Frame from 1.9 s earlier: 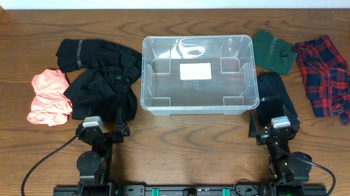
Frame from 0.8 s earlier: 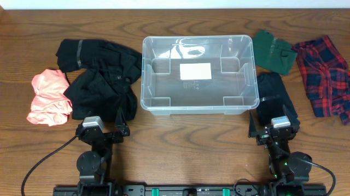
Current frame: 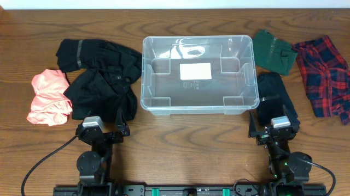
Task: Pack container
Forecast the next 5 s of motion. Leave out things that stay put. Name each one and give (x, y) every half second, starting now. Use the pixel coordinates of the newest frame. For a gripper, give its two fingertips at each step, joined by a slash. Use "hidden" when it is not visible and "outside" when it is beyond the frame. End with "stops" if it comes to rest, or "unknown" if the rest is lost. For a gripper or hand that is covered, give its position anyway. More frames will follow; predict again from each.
large black garment: (107, 83) (107, 83) (107, 83) (107, 83) (107, 83) (107, 83) (107, 83) (107, 83) (110, 81) (114, 78) (115, 79)
robot's left gripper: (93, 112)/(121, 109) (89, 108)/(118, 105) (87, 98)/(118, 96) (71, 67)/(101, 65) (69, 89)/(96, 82) (62, 77)/(90, 75) (77, 91)/(101, 91) (89, 96)/(95, 95) (95, 88)/(97, 88) (98, 83)/(100, 83) (97, 91)/(115, 89)

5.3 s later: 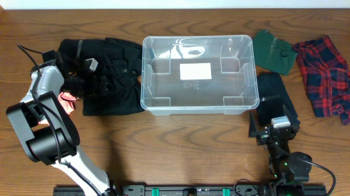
large black garment: (116, 79) (116, 79) (116, 78) (114, 66) (111, 54) (118, 46) (159, 58) (178, 65) (181, 66) (182, 65) (184, 64)
robot's left gripper: (97, 91)/(115, 89) (98, 90)/(116, 89) (102, 90)/(106, 90) (101, 84)/(102, 84) (77, 60)/(78, 60) (109, 48)/(111, 47) (153, 64)/(154, 64) (172, 72)/(173, 72) (175, 73)/(176, 73) (169, 76)/(170, 77) (169, 79)/(170, 79)

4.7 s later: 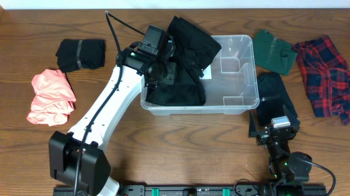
large black garment: (182, 65) (186, 64) (185, 65) (183, 66) (182, 66) (182, 66) (181, 67) (179, 70) (178, 73) stops
robot's left gripper: (169, 77)/(170, 77) (176, 77)/(177, 77) (176, 80)/(177, 80) (161, 87)/(176, 83) (154, 70)/(172, 69) (178, 44)/(178, 45) (181, 54)/(182, 54) (171, 54)/(171, 54) (169, 63)/(169, 63) (160, 51)/(161, 51) (157, 87)/(158, 87)

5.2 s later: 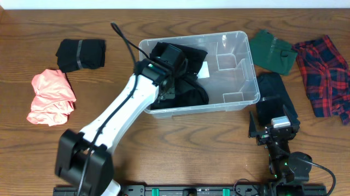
robot's left gripper: (158, 92)/(158, 92) (159, 104)/(160, 104) (165, 85)/(165, 85) (148, 104)/(148, 104) (150, 119)/(150, 119) (154, 122)/(155, 122) (151, 118)/(151, 118) (149, 114)/(149, 114) (128, 104)/(128, 104) (67, 88)/(78, 81) (26, 91)/(50, 73)

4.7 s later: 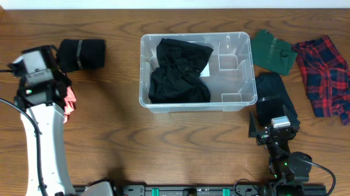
pink cloth: (51, 97) (51, 97) (52, 97) (52, 97) (53, 96) (67, 77) (102, 31) (144, 20) (190, 33) (227, 44) (227, 51)
robot's left gripper: (35, 93)/(52, 78) (32, 88)/(58, 73) (47, 91)/(70, 79) (53, 92)/(71, 84) (58, 90)/(64, 88) (48, 74)/(49, 74) (78, 42)/(79, 41) (177, 35)/(178, 36) (209, 43)/(210, 44) (217, 48)/(218, 48) (217, 53)/(218, 54)

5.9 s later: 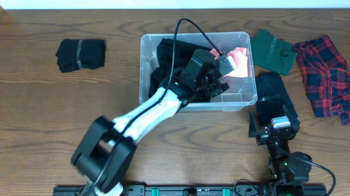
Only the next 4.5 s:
pink cloth: (227, 64) (226, 64) (225, 65) (224, 65) (223, 66) (222, 66) (222, 67) (222, 68) (221, 69) (220, 70)
robot's left gripper: (215, 58)/(228, 81) (228, 63)/(228, 63) (232, 48)/(233, 48) (232, 38)/(233, 38) (226, 66)/(227, 67) (224, 65)/(225, 65) (230, 66)/(230, 67) (226, 79)/(227, 79) (224, 53)/(224, 53) (112, 23)/(139, 21)

